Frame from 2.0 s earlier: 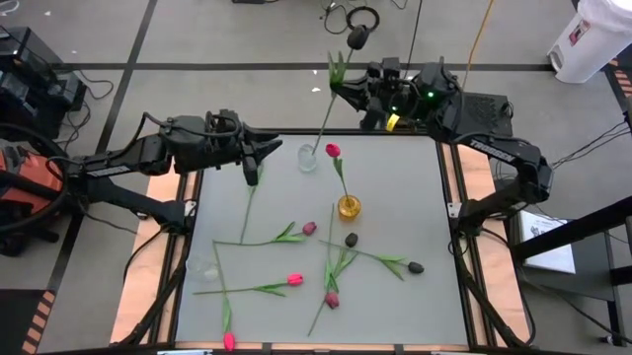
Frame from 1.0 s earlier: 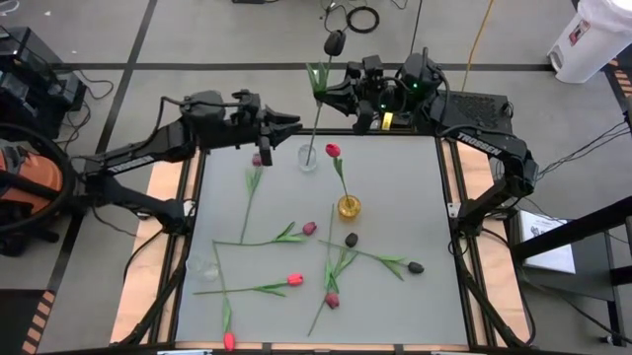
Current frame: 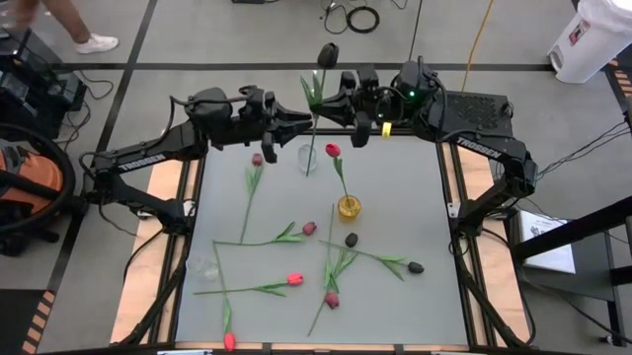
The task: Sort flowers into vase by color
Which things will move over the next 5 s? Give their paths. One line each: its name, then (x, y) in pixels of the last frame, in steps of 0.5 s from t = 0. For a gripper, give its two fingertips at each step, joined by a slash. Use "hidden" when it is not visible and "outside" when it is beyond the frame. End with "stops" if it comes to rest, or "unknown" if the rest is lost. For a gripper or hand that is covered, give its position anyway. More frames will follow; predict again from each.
black tulip: (317, 105) (316, 109) (315, 112) (314, 115) (315, 116) (314, 114) (312, 104) (308, 95) (297, 92) (274, 91) (262, 93)
robot's left gripper: (310, 117)/(311, 123) (312, 122)/(312, 129) (317, 123)/(317, 129) (318, 126)/(318, 129) (318, 129)/(318, 129) (317, 128)/(317, 128) (315, 117)/(315, 117) (313, 102)/(313, 102) (310, 106)/(310, 106) (260, 88)/(260, 89) (267, 104)/(268, 104)
robot's right gripper: (310, 107)/(310, 107) (308, 109)/(308, 109) (307, 115)/(307, 115) (306, 117)/(306, 117) (307, 118)/(306, 118) (307, 122)/(306, 114) (317, 111)/(318, 101) (355, 104)/(357, 93) (404, 115)/(407, 103) (428, 109)/(435, 98) (424, 109)/(431, 100)

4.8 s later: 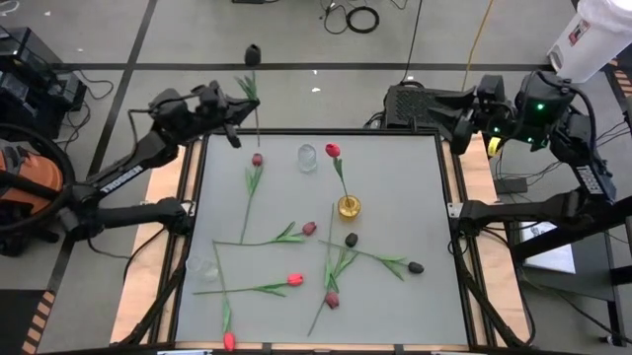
black tulip: (255, 92) (273, 96) (288, 99) (300, 101) (305, 98) (306, 99) (307, 100) (309, 103) stops
robot's left gripper: (258, 101)/(259, 101) (280, 107)/(280, 108) (292, 110)/(292, 110) (303, 107)/(303, 108) (309, 107)/(309, 107) (309, 107)/(309, 107) (310, 107)/(310, 107) (313, 110)/(313, 110) (312, 108)/(312, 108) (313, 109)/(313, 110) (313, 113)/(313, 114)
robot's right gripper: (426, 110)/(433, 99) (418, 111)/(425, 104) (408, 112)/(415, 105) stops

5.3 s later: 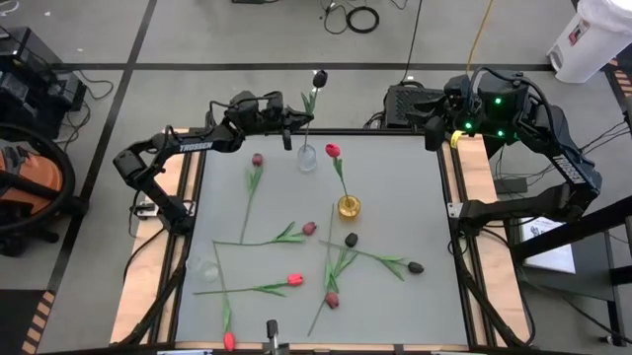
black tulip: (311, 109) (314, 114) (316, 123) (317, 130) stops
robot's left gripper: (313, 117)/(313, 118) (314, 119)/(315, 124) (316, 128)/(317, 133) (309, 121)/(311, 126) (296, 123)/(297, 128) (282, 143)/(283, 147) (255, 163)/(256, 168) (231, 186)/(231, 190) (229, 167)/(233, 169) (236, 164)/(241, 164) (241, 168)/(246, 168)

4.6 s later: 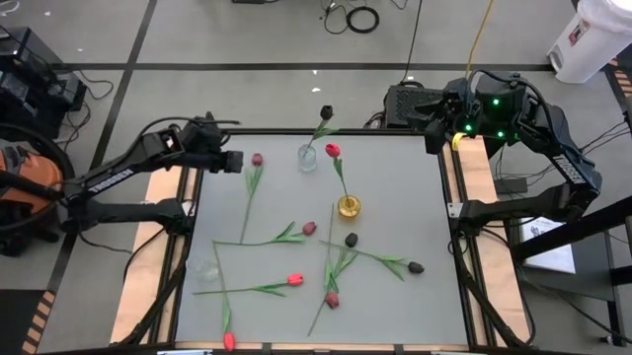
robot's left gripper: (237, 164)/(242, 165) (240, 170)/(246, 170) (240, 174)/(245, 176) (244, 173)/(249, 176) (254, 169)/(259, 171) (250, 176)/(256, 177) (250, 171)/(256, 173) stops

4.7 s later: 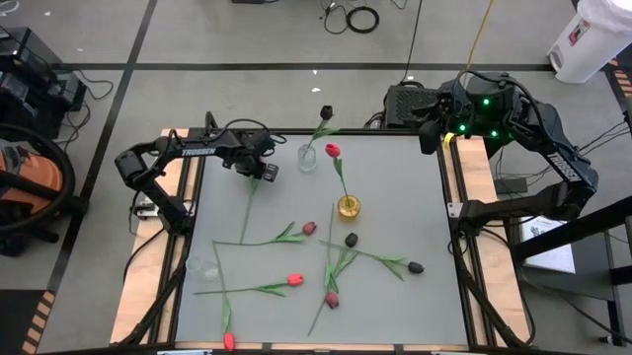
mauve tulip: (251, 193) (251, 193) (251, 193) (251, 193) (251, 193) (251, 193) (253, 194) (252, 195) (249, 191) (247, 179) (244, 167)
robot's left gripper: (255, 174)/(260, 175) (254, 172)/(259, 174) (252, 170)/(258, 172) (252, 171)/(258, 173) (255, 174)/(260, 176) (254, 178)/(259, 179) (255, 178)/(260, 180) (257, 180)/(259, 181) (257, 180)/(258, 180) (257, 168)/(258, 168) (254, 151)/(254, 151)

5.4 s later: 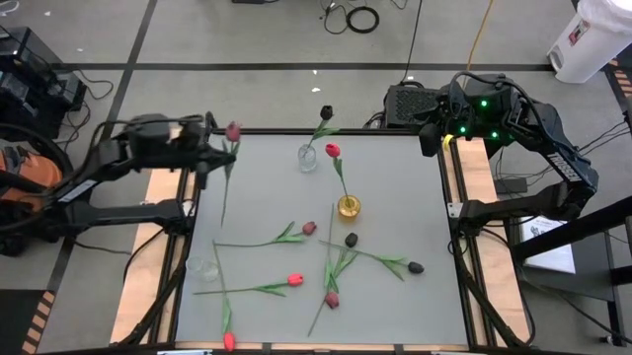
mauve tulip: (229, 169) (204, 188) (189, 201) (170, 217) (151, 233) (139, 243) (125, 250) (131, 250) (143, 248) (144, 243) (150, 238)
robot's left gripper: (235, 159)/(235, 159) (205, 196)/(205, 196) (193, 201)/(193, 201) (167, 218)/(166, 218) (149, 235)/(149, 235) (136, 248)/(135, 249) (118, 260)/(118, 260) (128, 254)/(128, 254) (141, 255)/(141, 255) (141, 249)/(141, 249) (148, 243)/(148, 244)

